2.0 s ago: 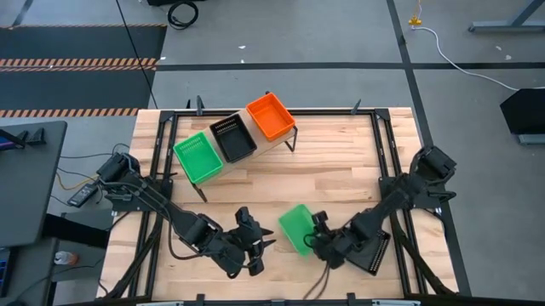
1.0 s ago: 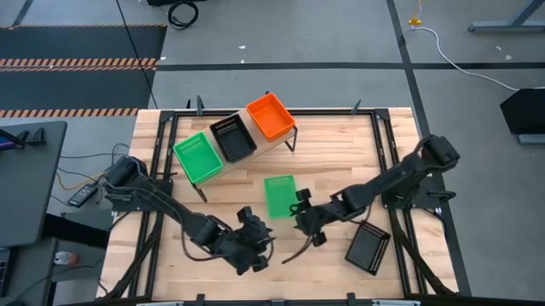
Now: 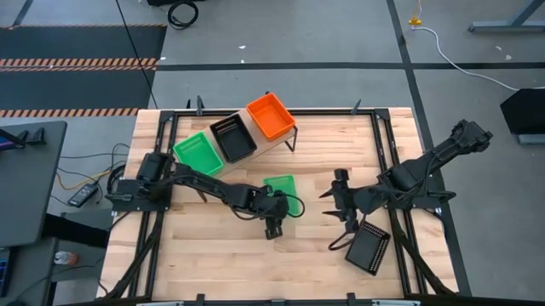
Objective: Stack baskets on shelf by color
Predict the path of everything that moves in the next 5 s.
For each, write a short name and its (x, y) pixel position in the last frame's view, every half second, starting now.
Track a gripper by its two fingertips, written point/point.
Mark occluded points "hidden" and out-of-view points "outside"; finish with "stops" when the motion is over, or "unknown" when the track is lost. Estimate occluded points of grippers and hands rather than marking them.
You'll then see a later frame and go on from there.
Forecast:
green plastic basket: (281, 196) (290, 200) (278, 176) (256, 163) (244, 156) (210, 151) (196, 153) (196, 155) (200, 159) stops
robot's left gripper: (279, 211)/(282, 221) (288, 218)/(288, 219) (280, 199)/(280, 200) (261, 188)/(261, 188) (251, 182)/(251, 182) (225, 173)/(225, 174) (205, 171)/(206, 171) (203, 172)/(204, 173) (205, 169)/(210, 176) (235, 192)/(238, 200) (220, 192)/(224, 199)
robot's right gripper: (323, 213)/(320, 198) (325, 210)/(322, 196) (326, 210)/(324, 195) (326, 209)/(324, 195) (326, 210)/(324, 195) (327, 212)/(325, 197) (324, 207)/(323, 193) (324, 208)/(323, 194) (324, 208)/(323, 194) (326, 212)/(324, 198) (341, 234)/(339, 220)

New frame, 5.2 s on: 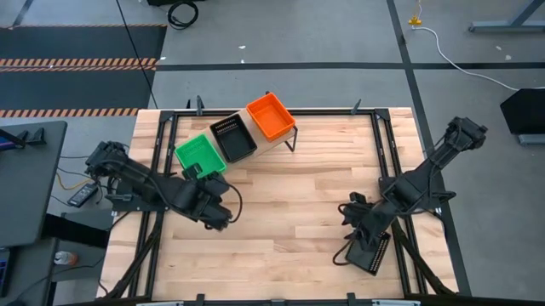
black plastic basket: (368, 247) (368, 247) (367, 247) (367, 247) (366, 247) (366, 247) (366, 244) (358, 236) (323, 215) (304, 204) (299, 200)
robot's left gripper: (214, 185)/(217, 191) (209, 178)/(213, 184) (227, 185)/(230, 191) (260, 207)/(262, 215) (272, 183)/(275, 191) (285, 187)/(287, 194) (291, 192)/(293, 200) (294, 199)/(296, 207) (293, 200)/(294, 208) (291, 201)/(292, 209) (290, 207)/(291, 214)
robot's right gripper: (345, 239)/(343, 226) (351, 244)/(348, 231) (356, 248)/(355, 236) (366, 277)/(366, 266) (367, 291)/(368, 280) (368, 285)/(370, 275) (365, 282)/(368, 272) (359, 262)/(361, 253) (327, 235)/(327, 233) (302, 223)/(302, 221) (303, 220)/(301, 208)

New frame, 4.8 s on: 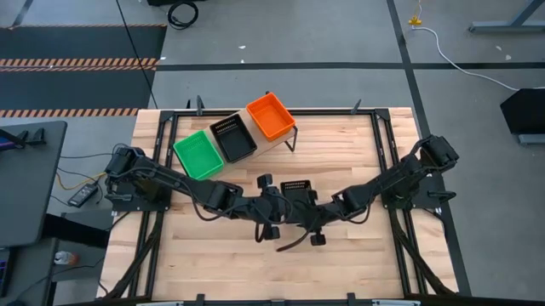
black plastic basket: (298, 201) (300, 198) (300, 198) (300, 198) (297, 187) (295, 182) (292, 181) (282, 174) (270, 162) (258, 149) (249, 142)
robot's left gripper: (290, 201)/(291, 209) (292, 214)/(294, 222) (306, 218)/(307, 226) (303, 220)/(304, 231) (303, 218)/(303, 220) (306, 211)/(307, 218) (296, 194)/(299, 204) (298, 207)/(298, 207) (302, 202)/(302, 202) (279, 178)/(280, 178) (248, 152)/(248, 152)
robot's right gripper: (297, 225)/(296, 218) (318, 202)/(318, 188) (338, 178)/(341, 166) (341, 174)/(344, 163) (340, 174)/(344, 164) (340, 176)/(344, 165) (340, 176)/(344, 165) (340, 177)/(344, 166) stops

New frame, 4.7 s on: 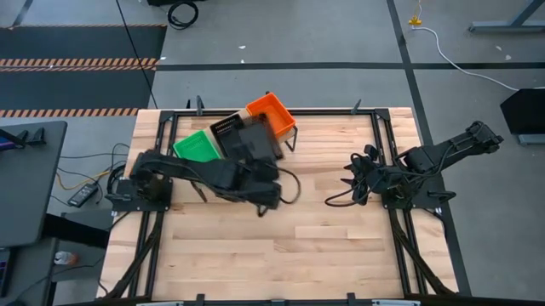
black plastic basket: (253, 144) (246, 140) (239, 136) (233, 133) stops
robot's left gripper: (267, 164)/(267, 164) (238, 148)/(238, 149) (242, 151)/(242, 151) (244, 149)/(244, 150) (243, 150)/(246, 155) (238, 146)/(241, 152) (242, 143)/(247, 149) (258, 164)/(262, 170) (261, 196)/(264, 203) (267, 224)/(267, 232) (278, 223)/(278, 223)
robot's right gripper: (341, 180)/(344, 169) (341, 181)/(344, 171) (341, 182)/(344, 171) (341, 182)/(344, 171) (341, 182)/(344, 172) (341, 182)/(344, 171) (341, 182)/(344, 171) (341, 183)/(344, 172) (328, 194)/(329, 183) (328, 198)/(328, 187) (331, 199)/(331, 188)

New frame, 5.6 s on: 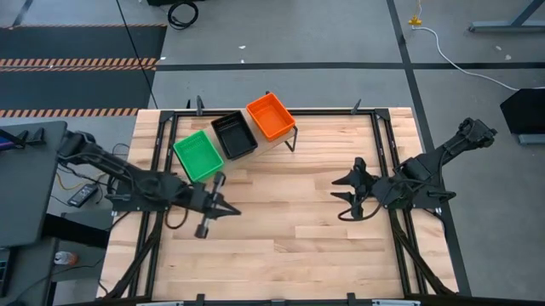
robot's left gripper: (243, 213)/(243, 213) (227, 203)/(227, 203) (223, 202)/(223, 203) (221, 186)/(221, 186) (214, 193)/(214, 193) (212, 192)/(212, 193) (207, 188)/(207, 189) (200, 198)/(200, 198) (187, 222)/(187, 222) (194, 217)/(194, 218) (191, 212)/(190, 213)
robot's right gripper: (331, 194)/(332, 184) (330, 191)/(332, 182) (328, 193)/(330, 183) (329, 190)/(331, 181) (328, 186)/(331, 177) (328, 185)/(330, 176) (325, 183)/(328, 173) (337, 183)/(339, 175) (339, 182)/(340, 175) (342, 191)/(343, 184) (354, 192)/(354, 187)

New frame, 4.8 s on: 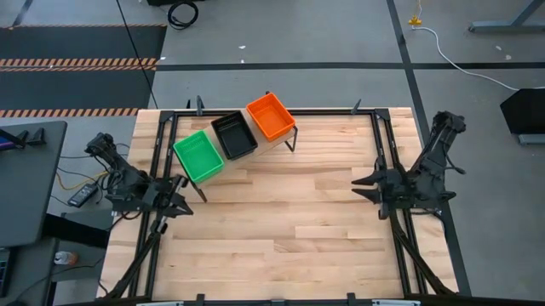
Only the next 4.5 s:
robot's left gripper: (193, 214)/(193, 215) (189, 205)/(189, 206) (193, 200)/(192, 201) (193, 200)/(192, 202) (193, 200)/(193, 202) (200, 193)/(199, 195) stops
robot's right gripper: (351, 190)/(351, 183) (355, 193)/(354, 192) (354, 201)/(354, 201) (356, 208)/(356, 208) (350, 199)/(350, 199) (344, 187)/(344, 186) stops

